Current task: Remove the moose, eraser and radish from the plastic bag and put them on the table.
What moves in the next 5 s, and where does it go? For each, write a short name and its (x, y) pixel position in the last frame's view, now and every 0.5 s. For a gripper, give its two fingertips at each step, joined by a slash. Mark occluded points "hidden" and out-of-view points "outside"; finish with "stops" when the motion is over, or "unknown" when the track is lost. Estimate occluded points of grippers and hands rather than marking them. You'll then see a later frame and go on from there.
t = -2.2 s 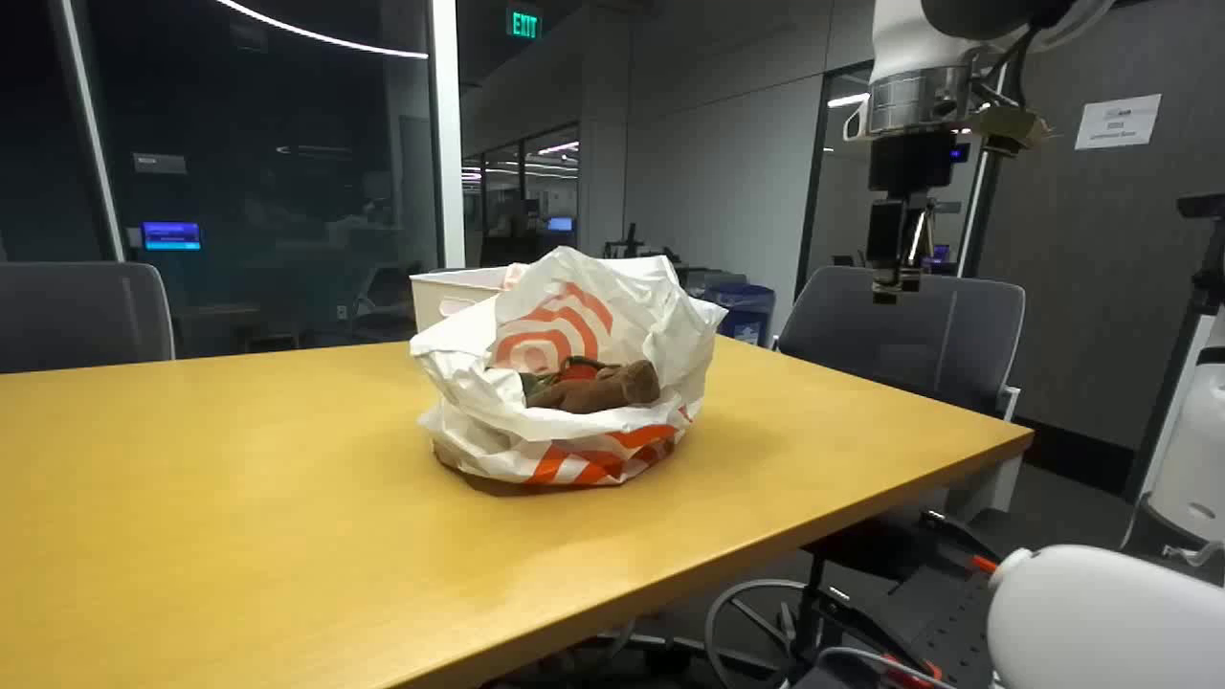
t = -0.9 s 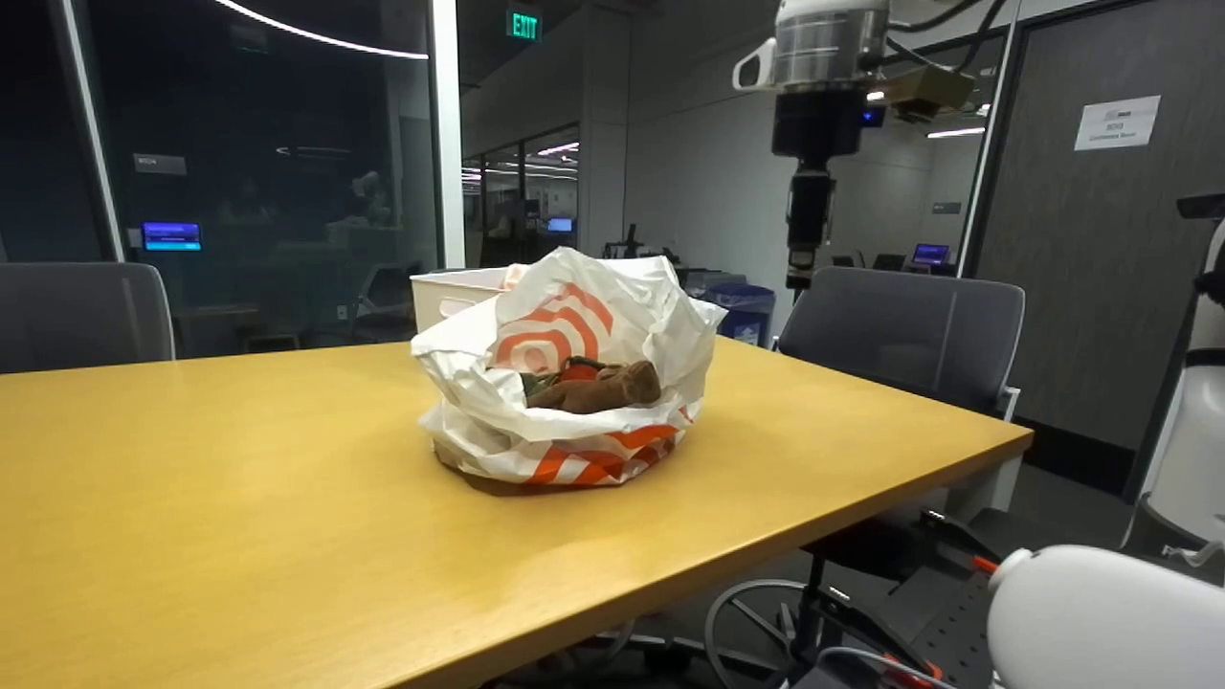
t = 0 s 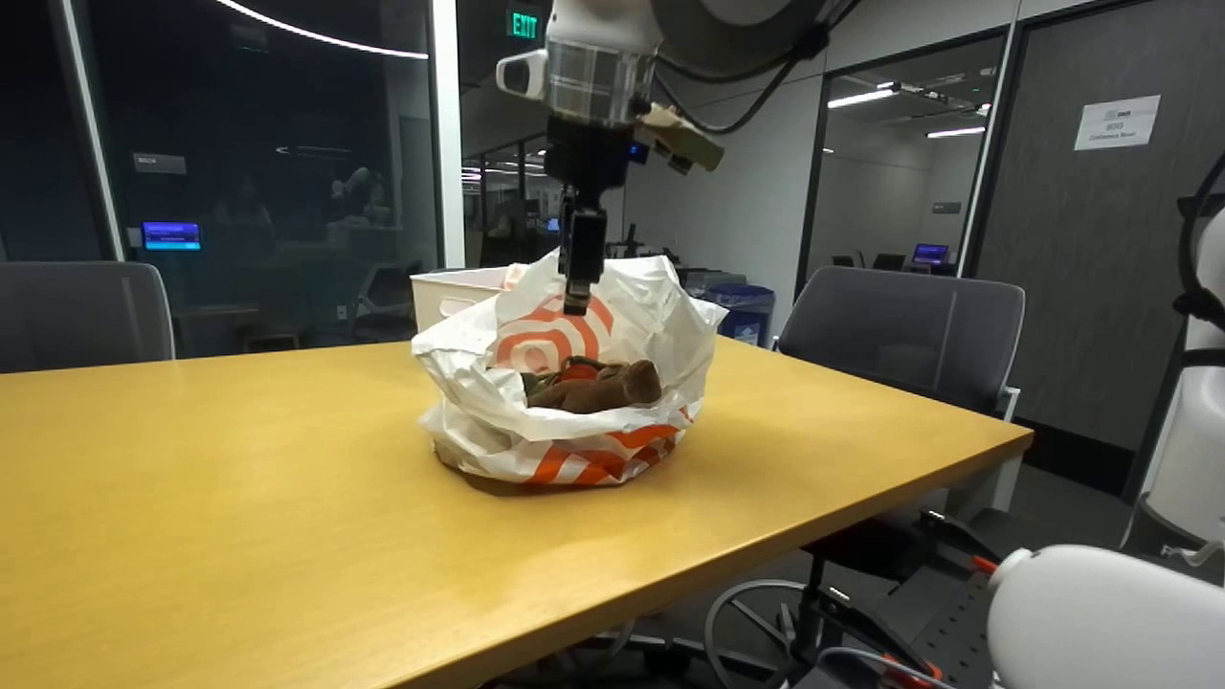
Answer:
white plastic bag with red logo: (569, 373) (569, 373) (569, 376) (566, 377) (563, 377) (568, 348) (583, 336) (587, 359) (601, 375) (612, 389) (609, 389)
brown plush moose: (593, 390) (593, 390) (593, 392) (588, 391) (580, 389) (602, 297) (655, 227) (699, 217) (762, 253) (818, 317) (812, 336)
gripper: (567, 270)/(576, 309) (567, 337)/(577, 371) (579, 380)/(590, 414) (575, 400)/(580, 419) (566, 406)/(567, 411) (573, 313)/(574, 317) (631, 229)/(633, 235) (668, 221)/(670, 229) (784, 235)/(783, 243) (809, 320)/(806, 326) (810, 317)/(802, 333)

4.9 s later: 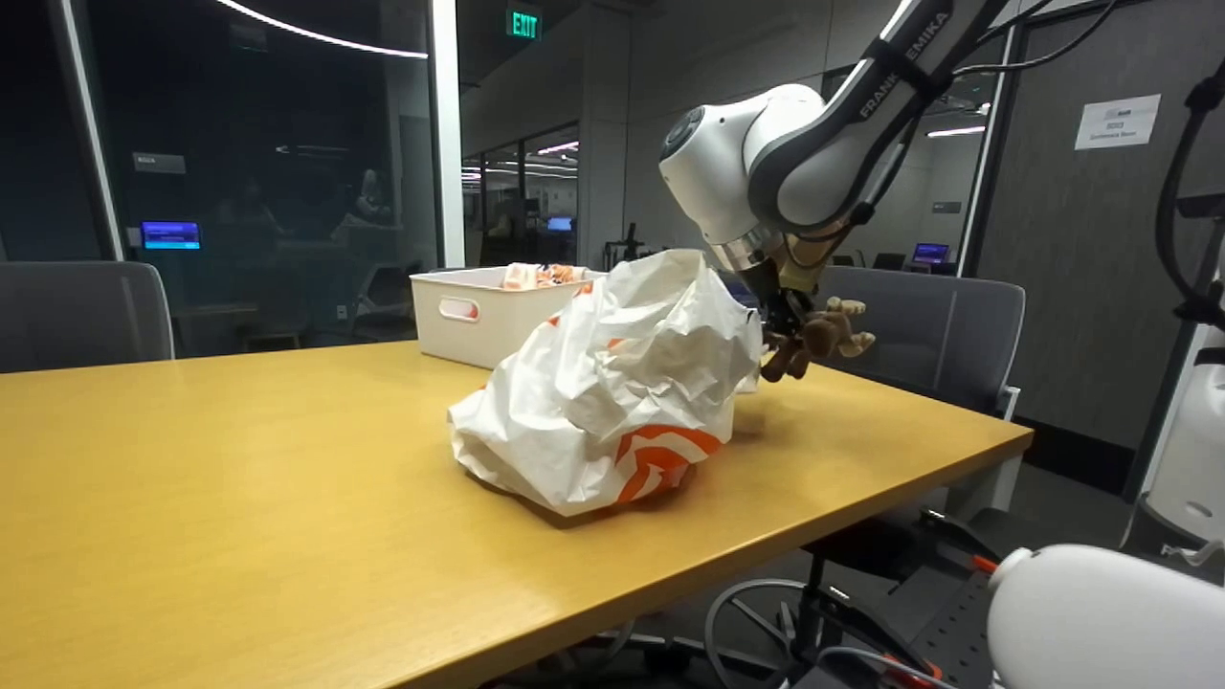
brown plush moose: (814, 337) (823, 359) (857, 406) stops
gripper: (810, 324)/(804, 336) (793, 272)/(772, 312) (751, 282)/(721, 319) (742, 308)/(729, 343) (730, 308)/(742, 341) (730, 313)/(744, 347) (699, 344)/(727, 374) (690, 366)/(718, 395) (661, 380)/(680, 411) (660, 374)/(664, 402) (674, 418)/(676, 439)

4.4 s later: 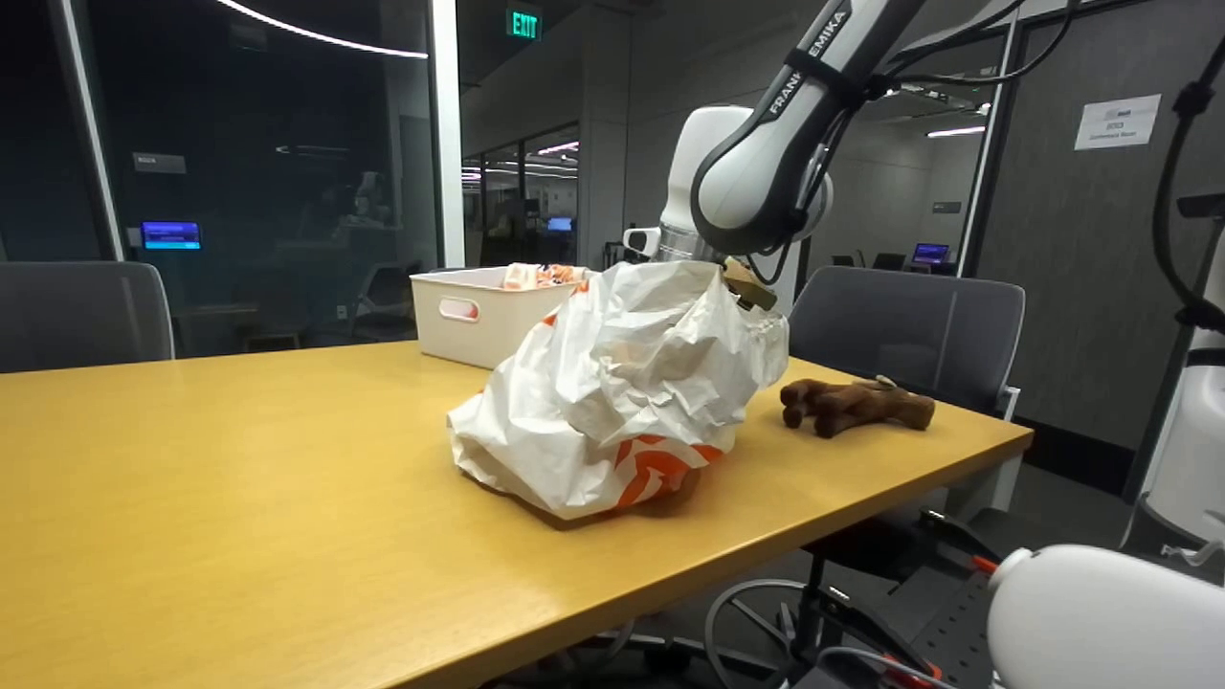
dark grey eraser: hidden hidden hidden (642, 353) (736, 307) (808, 261) (822, 245) hidden hidden hidden hidden
gripper: (654, 369)/(660, 399) (674, 409)/(676, 433) (668, 420)/(670, 431) (676, 383)/(677, 384) (780, 362)/(783, 363) (862, 297)/(864, 298) (873, 278)/(873, 282) (865, 268)/(856, 288) (827, 290)/(828, 312) (764, 296)/(788, 318) (743, 303)/(772, 327)

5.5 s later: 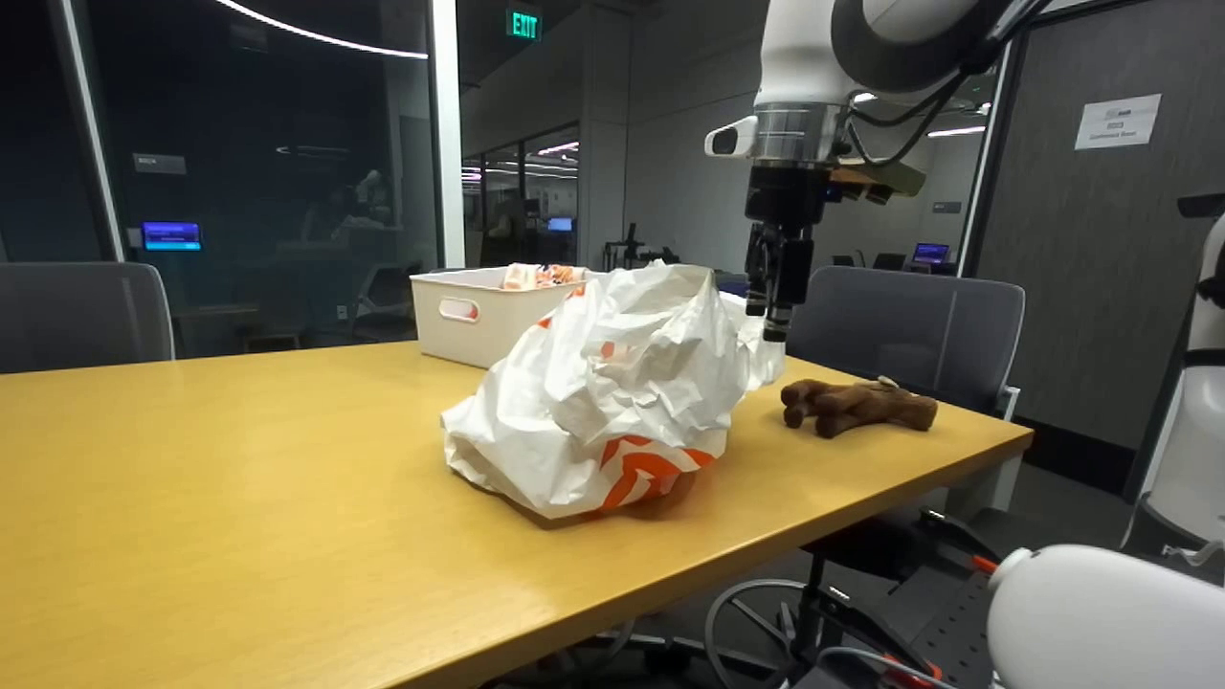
white plastic bag with red logo: (611, 392) (611, 392) (611, 392) (603, 391) (586, 397) (579, 395) (625, 404) (663, 392) (668, 419) stops
gripper: (754, 314)/(773, 339) (708, 366)/(721, 397) (628, 364)/(637, 403) (593, 376)/(594, 414) (569, 387)/(573, 420) (566, 402)/(568, 412) (585, 389)/(587, 398) (631, 358)/(634, 369) (645, 380)/(650, 397) (648, 395)/(649, 399) (711, 352)/(713, 355)

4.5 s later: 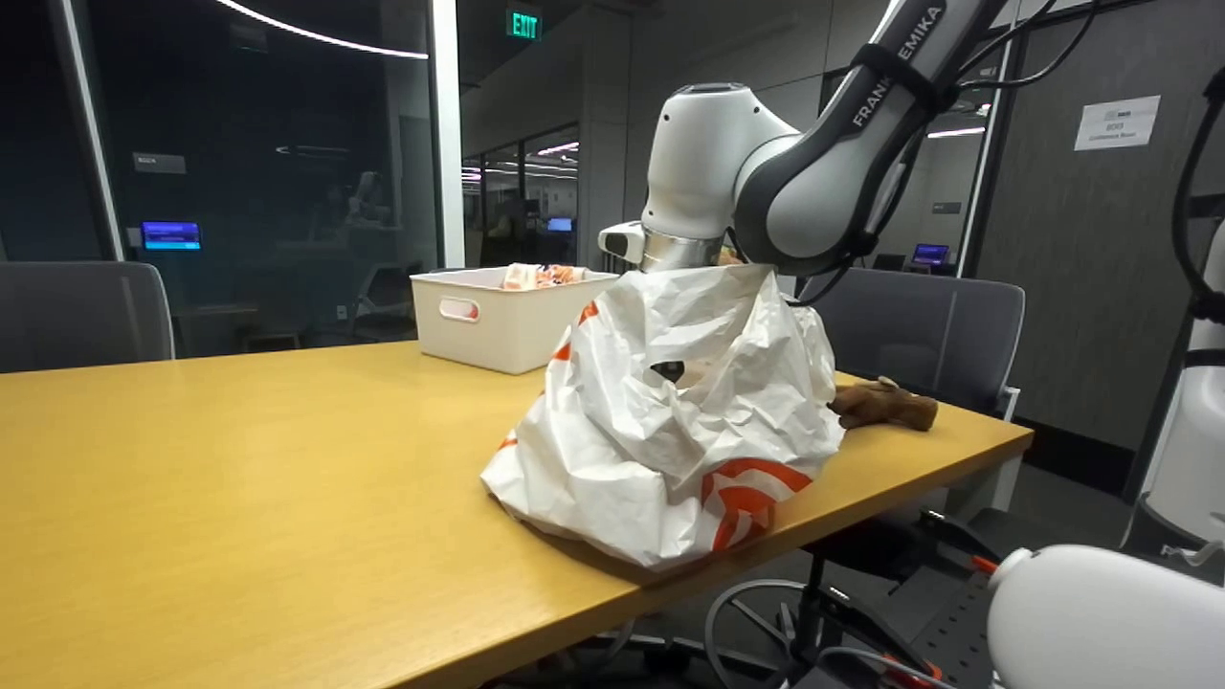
red plush radish with green leaves: hidden hidden hidden (762, 233) (714, 201) hidden hidden hidden hidden hidden hidden
gripper: (647, 397)/(648, 400) (705, 355)/(706, 359) (798, 306)/(800, 309) (800, 212)/(801, 215) (754, 189)/(753, 192) (744, 183)/(741, 187) (741, 173)/(720, 203) (738, 193)/(713, 228) (769, 254)/(765, 282) stops

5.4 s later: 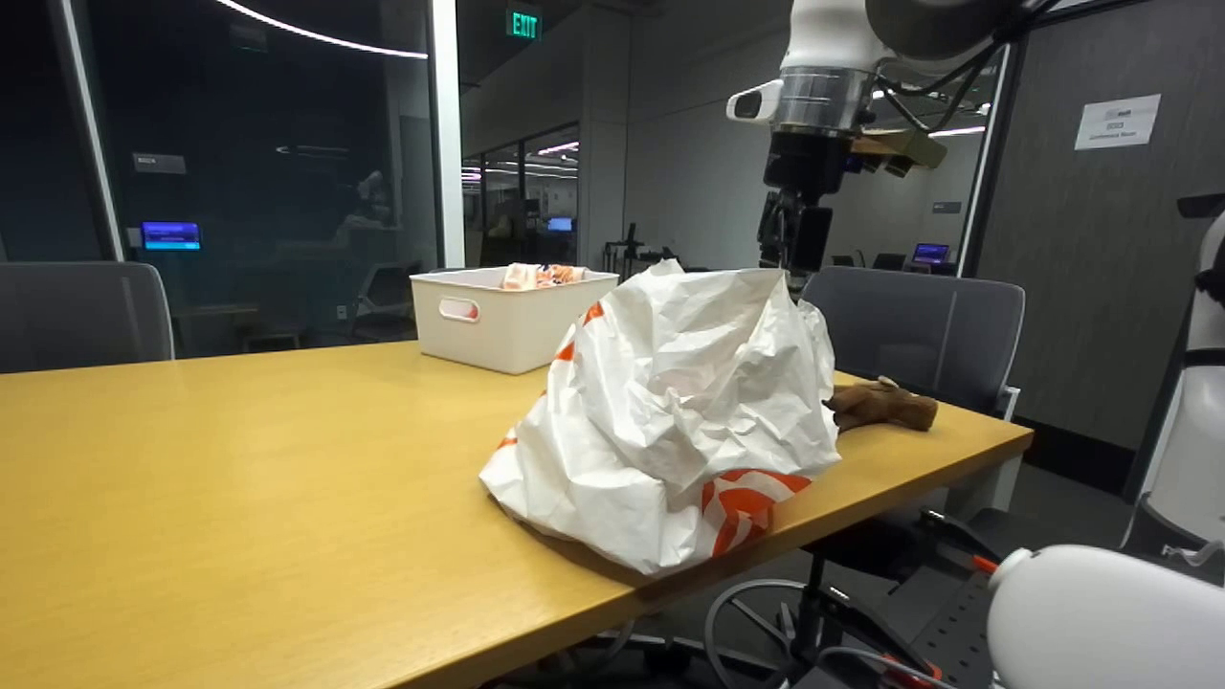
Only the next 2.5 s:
gripper: (764, 282)/(783, 306) (762, 286)/(782, 309) (738, 296)/(766, 319) (649, 316)/(675, 342) (617, 336)/(645, 350) (618, 340)/(646, 353)

